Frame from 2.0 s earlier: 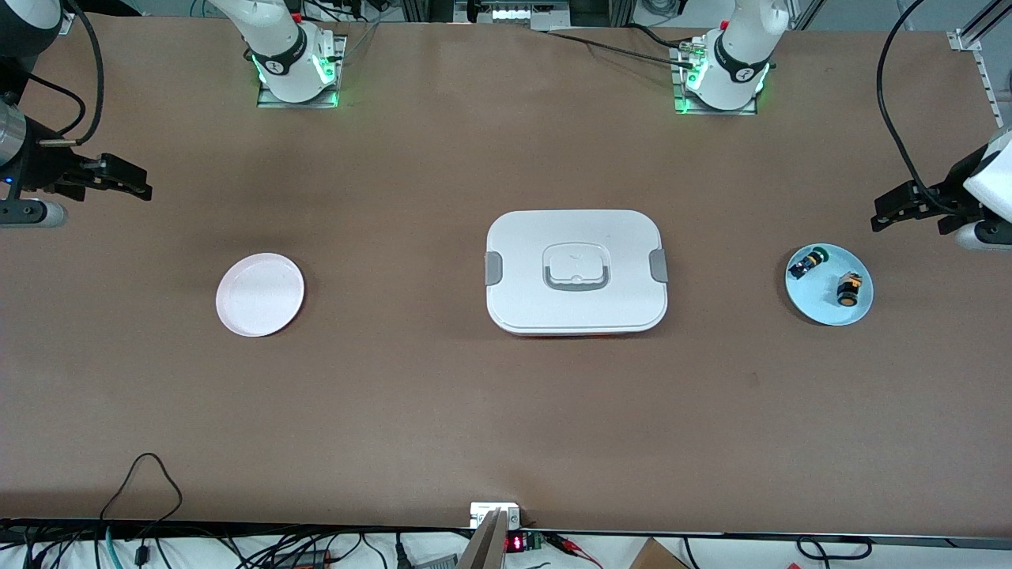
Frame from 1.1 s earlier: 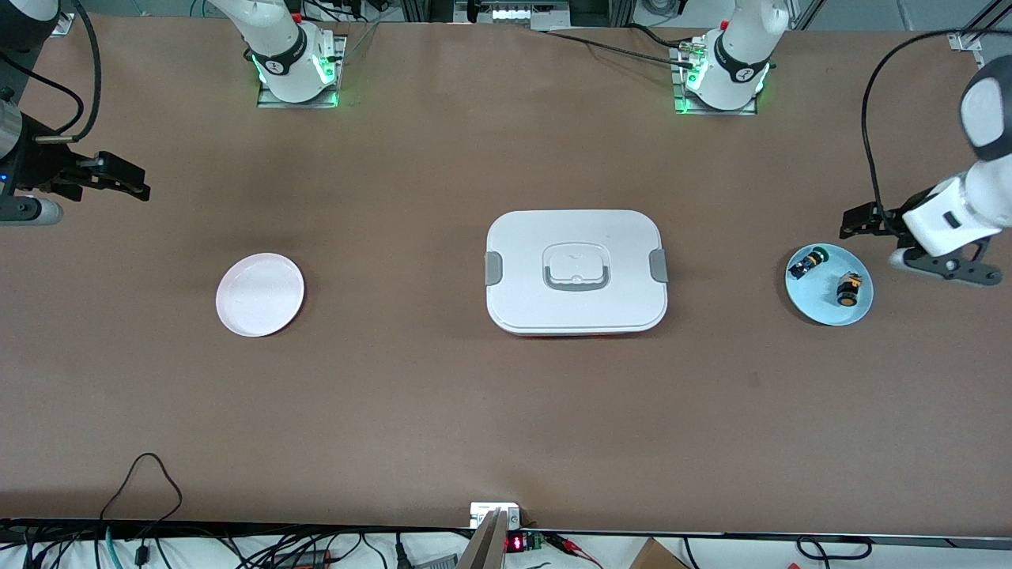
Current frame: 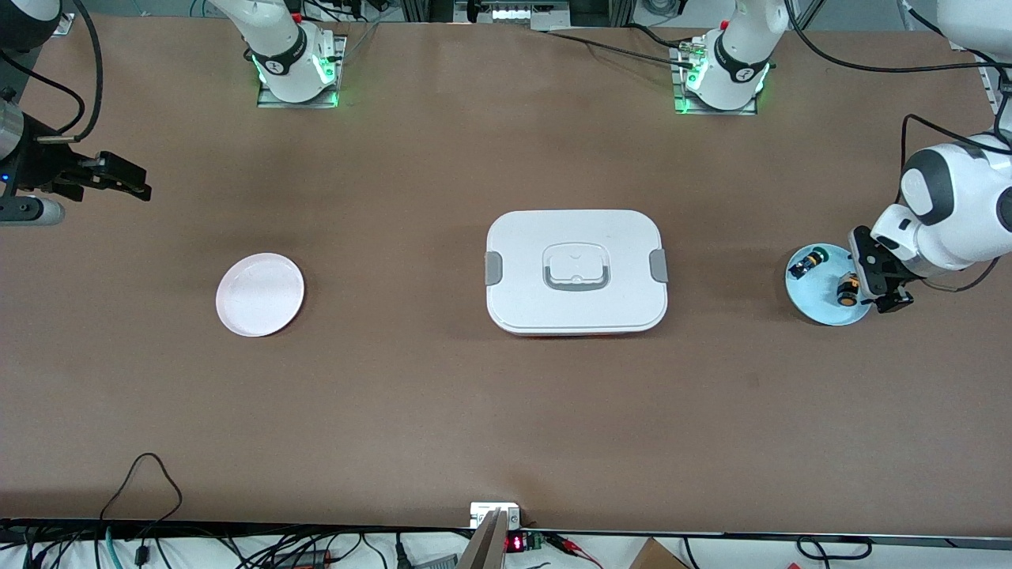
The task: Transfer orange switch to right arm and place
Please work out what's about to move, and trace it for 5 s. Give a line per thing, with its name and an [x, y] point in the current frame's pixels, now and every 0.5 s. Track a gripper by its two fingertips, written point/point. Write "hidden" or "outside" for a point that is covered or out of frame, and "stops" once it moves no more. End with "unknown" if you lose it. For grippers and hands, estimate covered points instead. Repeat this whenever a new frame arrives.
orange and black switch: [849, 289] [849, 289] [849, 289] [849, 289] [849, 289] [849, 289] [841, 288] [812, 282] [733, 264] [635, 239] [531, 211]
robot's left gripper: [853, 260]/[865, 302] [861, 273]/[862, 313] [862, 277]/[857, 314] [855, 271]/[849, 307] [853, 269]/[847, 306] [850, 270]/[844, 304] [848, 275]/[845, 304] [807, 273]/[809, 303] [734, 248]/[736, 283] [618, 213]/[616, 255] [518, 185]/[516, 235]
robot's right gripper: [84, 195]/[146, 195] [85, 195]/[146, 195] [85, 195]/[146, 195] [85, 195]/[146, 195] [88, 196]/[149, 195] [180, 209]/[226, 200] [249, 224]/[283, 214] [319, 224]/[332, 214] [415, 224]/[420, 213] [472, 218]/[475, 208] [511, 217]/[516, 206]

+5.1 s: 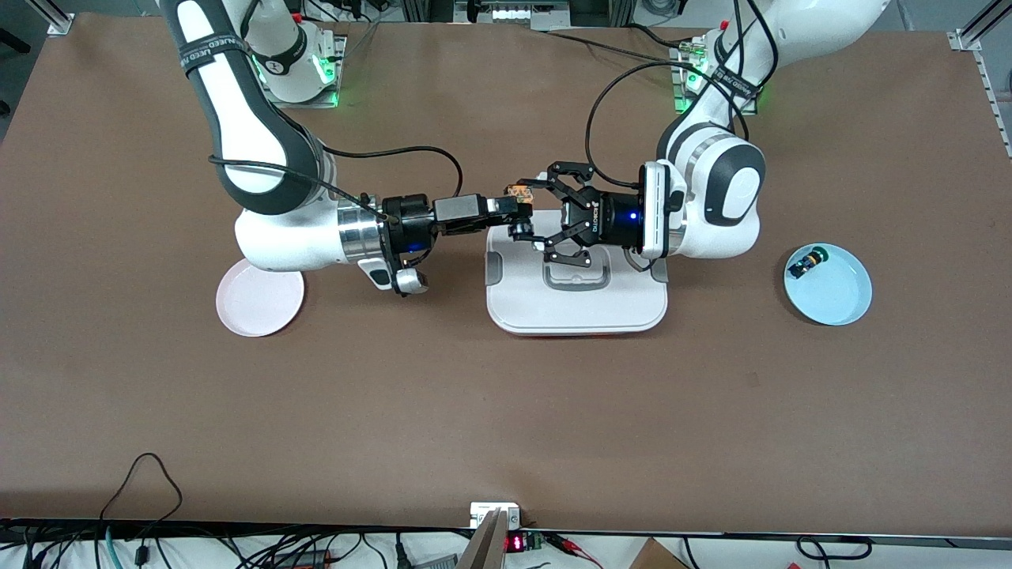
orange and black switch: [520, 209] [520, 211] [520, 212] [520, 212] [520, 213] [486, 229] [407, 237] [318, 259] [275, 284] [258, 289] [255, 291]
robot's left gripper: [517, 186]/[515, 235] [517, 187]/[515, 237] [517, 189]/[515, 239] [517, 189]/[516, 239] [544, 198]/[544, 263] [695, 263]/[704, 319] [810, 265]/[819, 312] [960, 292]/[976, 344] [1002, 271]/outside [933, 240]/[998, 267] [855, 208]/[919, 209]
robot's right gripper: [512, 216]/[517, 205] [514, 216]/[519, 206] [520, 211]/[523, 205] [521, 211]/[523, 205] [521, 212]/[523, 205] [488, 233]/[491, 224] [405, 234]/[413, 223] [307, 257]/[316, 243] [262, 301]/[266, 285] [246, 302]/[249, 287] [246, 301]/[249, 284]

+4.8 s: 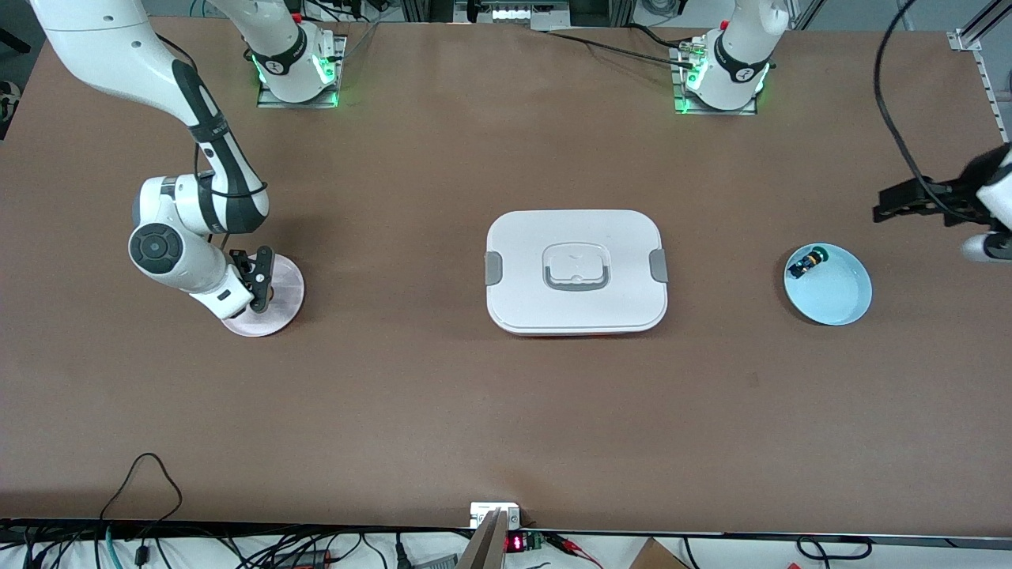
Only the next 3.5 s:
robot's left gripper: [877, 215]/[942, 220] [848, 204]/[909, 204] [849, 202]/[910, 201] [849, 202]/[911, 201] [860, 205]/[922, 203] [877, 206]/[940, 205] stops
robot's right gripper: [246, 300]/[248, 285] [244, 303]/[254, 270] [214, 291]/[245, 254] [183, 256]/[232, 242] [122, 257]/[180, 251] [91, 234]/[153, 234] [100, 214]/[160, 213] [98, 210]/[158, 211]

